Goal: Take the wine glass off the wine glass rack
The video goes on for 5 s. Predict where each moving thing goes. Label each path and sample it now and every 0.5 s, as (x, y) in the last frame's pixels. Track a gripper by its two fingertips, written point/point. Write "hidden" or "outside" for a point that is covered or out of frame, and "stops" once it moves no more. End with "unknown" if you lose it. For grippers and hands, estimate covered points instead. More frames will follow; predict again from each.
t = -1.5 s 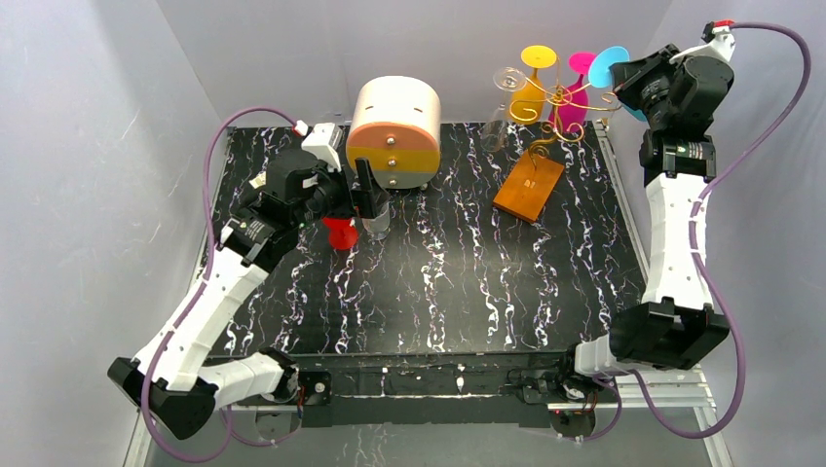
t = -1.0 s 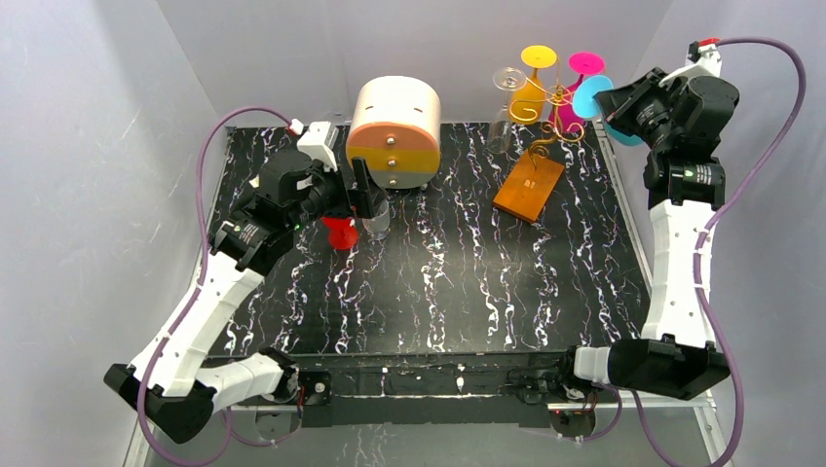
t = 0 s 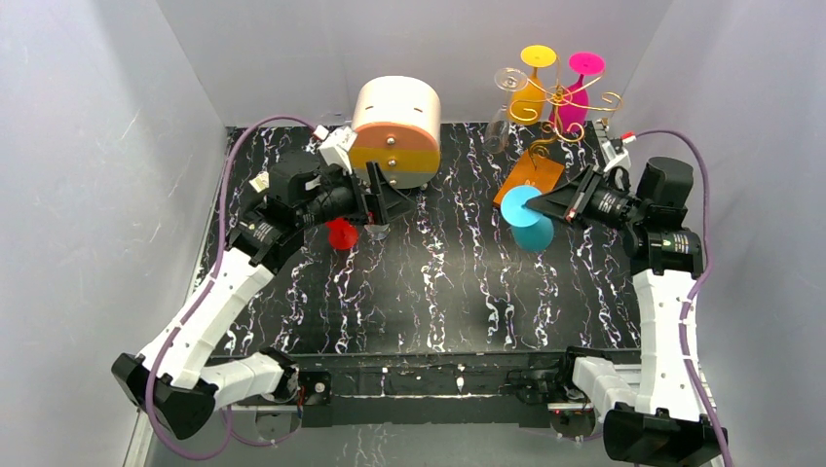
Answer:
blue wine glass: (528, 221) (495, 236) (462, 251) (451, 248) (446, 243) (443, 238) stops
robot's left gripper: (386, 204)/(415, 204) (413, 236)/(432, 233) (433, 235)/(444, 234) (442, 234)/(447, 234) (443, 238)/(443, 237) (442, 233)/(442, 233) (443, 230)/(443, 230) (444, 225)/(444, 225) (444, 225)/(444, 225) (443, 226)/(444, 226) (423, 219)/(444, 226)
robot's right gripper: (528, 201)/(528, 201) (498, 239)/(498, 239) (452, 244)/(452, 244) (447, 235)/(447, 235) (447, 235)/(447, 235) (449, 250)/(453, 250) (447, 247)/(447, 248) (446, 241)/(446, 241) (445, 234)/(445, 234) (444, 236)/(444, 236) (449, 258)/(449, 258)

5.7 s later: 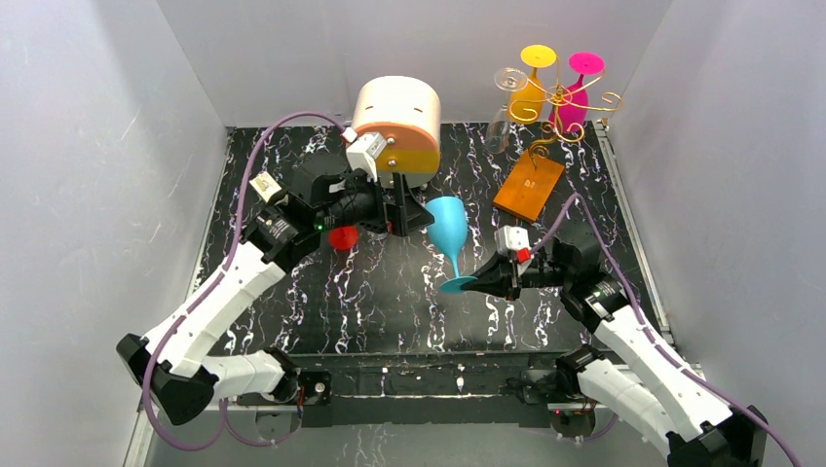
blue wine glass: (448, 237) (447, 240) (445, 243) (442, 248) (436, 254) (436, 255) (434, 253) (424, 248) (402, 249) (367, 253) (339, 253)
robot's left gripper: (401, 211)/(433, 217) (390, 192)/(414, 179) (404, 207)/(425, 192) (419, 227)/(433, 220) (434, 237)/(437, 236) (433, 237)/(434, 236) (429, 231)/(430, 231) (415, 225)/(416, 225) (391, 225)/(392, 225) (338, 240)/(340, 240) (307, 243)/(308, 243)
robot's right gripper: (459, 284)/(459, 284) (463, 288)/(463, 288) (463, 295)/(463, 295) (463, 298)/(463, 298) (463, 300)/(463, 300) (464, 300)/(464, 300) (467, 304)/(465, 291) (470, 309)/(468, 290) (471, 300)/(471, 283) (477, 268)/(485, 251) (480, 230)/(500, 224)

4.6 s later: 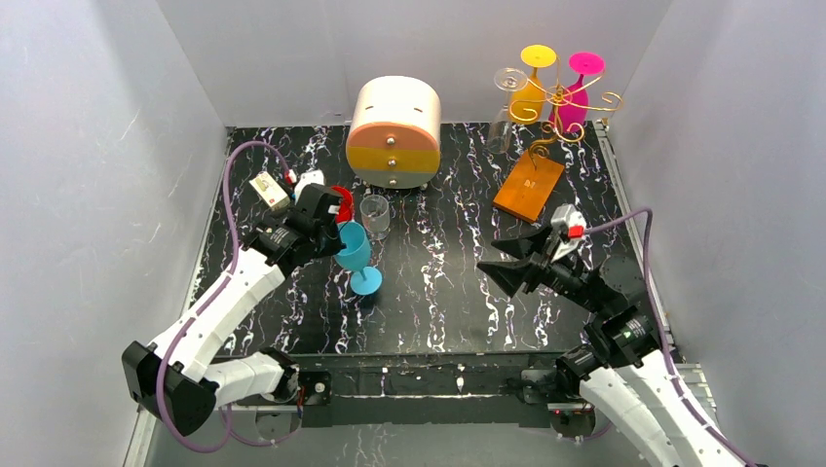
blue wine glass: (355, 254) (333, 253) (326, 248) stops
robot's left gripper: (331, 242)/(332, 241) (304, 245)/(305, 244) (298, 238)/(300, 237) (298, 242)/(299, 241) (297, 243)/(299, 242) (297, 242)/(300, 241) (301, 241)/(303, 240) (299, 242)/(307, 239) (280, 247)/(316, 230) (273, 226)/(313, 208) (293, 208)/(335, 196)
robot's right gripper: (477, 260)/(490, 241) (476, 227)/(496, 226) (470, 222)/(489, 222) (467, 213)/(492, 214) (469, 208)/(498, 209) (469, 209)/(499, 210) (469, 209)/(499, 210) (469, 209)/(499, 210) (469, 184)/(503, 186) (497, 105)/(536, 113) (530, 77)/(556, 89)

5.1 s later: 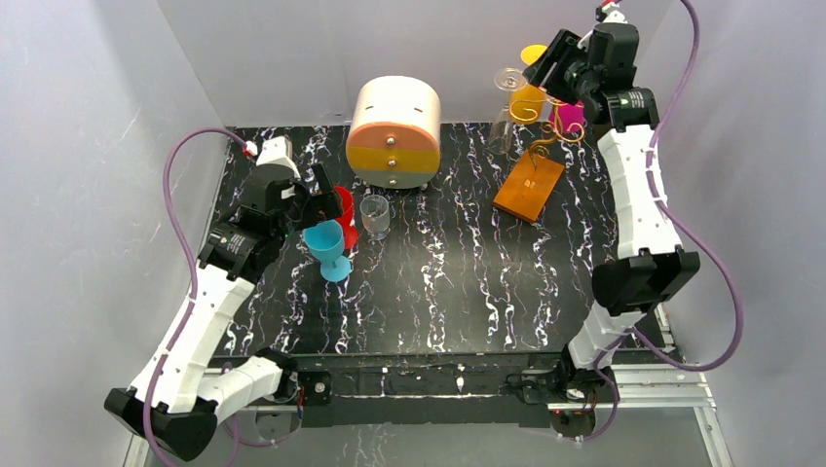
robot's right gripper: (526, 72)/(547, 82) (517, 76)/(533, 85) (516, 70)/(529, 79) (514, 76)/(523, 83) (519, 76)/(522, 79) (519, 73)/(520, 74) (518, 75)/(520, 77) (515, 75)/(516, 75) (516, 73)/(516, 73) (515, 70)/(516, 71) (519, 63)/(519, 64)

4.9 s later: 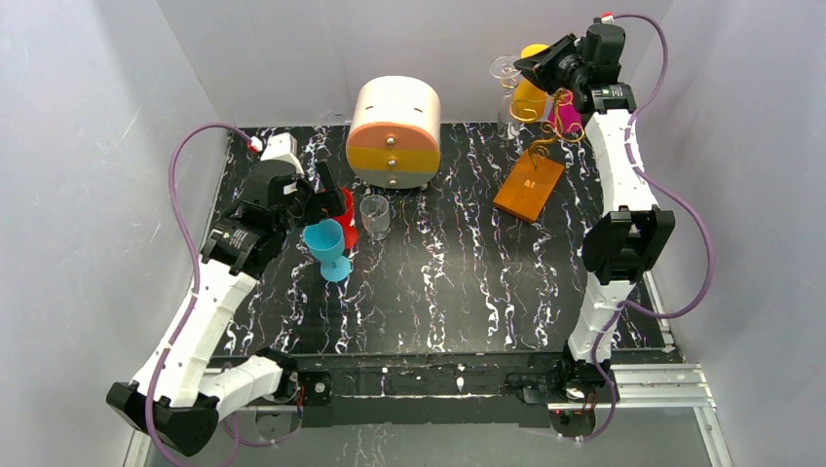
clear champagne flute: (507, 102) (511, 101) (516, 101) (520, 103) (516, 114) (502, 119) (485, 127) (449, 186) (440, 211) (439, 216) (441, 219)
robot's left gripper: (301, 204)/(342, 194) (302, 204)/(343, 195) (303, 205)/(344, 195) (302, 203)/(343, 193) (304, 203)/(345, 194) (311, 201)/(351, 193) (338, 193)/(374, 189) (376, 187)/(401, 183) (424, 208)/(434, 208) (434, 208)/(437, 208) (439, 210)/(440, 210)
robot's right gripper: (519, 64)/(519, 64) (522, 62)/(523, 63) (527, 64)/(528, 64) (532, 64)/(532, 65) (528, 73)/(528, 74) (513, 81)/(513, 82) (492, 96)/(492, 96) (449, 168)/(450, 168) (444, 198)/(445, 198) (444, 202)/(444, 202) (444, 206)/(444, 206)

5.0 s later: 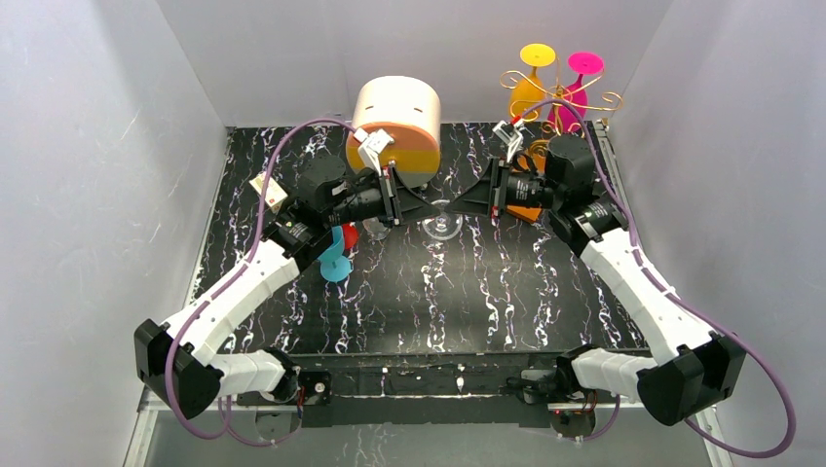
clear champagne flute: (441, 219) (441, 221) (441, 219) (440, 217) (440, 220) (440, 228) (441, 225) (440, 224) (432, 235) (428, 240) (418, 248)
robot's left gripper: (439, 210)/(440, 210) (439, 211)/(440, 212) (439, 210)/(440, 211) (440, 207)/(441, 207) (429, 206)/(445, 212) (389, 186)/(419, 189) (383, 179)/(404, 163) (401, 182)/(414, 168) (415, 196)/(421, 190) (414, 199)/(417, 197) (410, 214)/(409, 216)
robot's right gripper: (444, 206)/(445, 206) (449, 225)/(455, 224) (445, 224)/(446, 225) (442, 222)/(442, 222) (443, 226)/(443, 226) (452, 252)/(452, 252) (470, 283)/(470, 283) (471, 287)/(471, 287) (469, 291)/(469, 291) stops

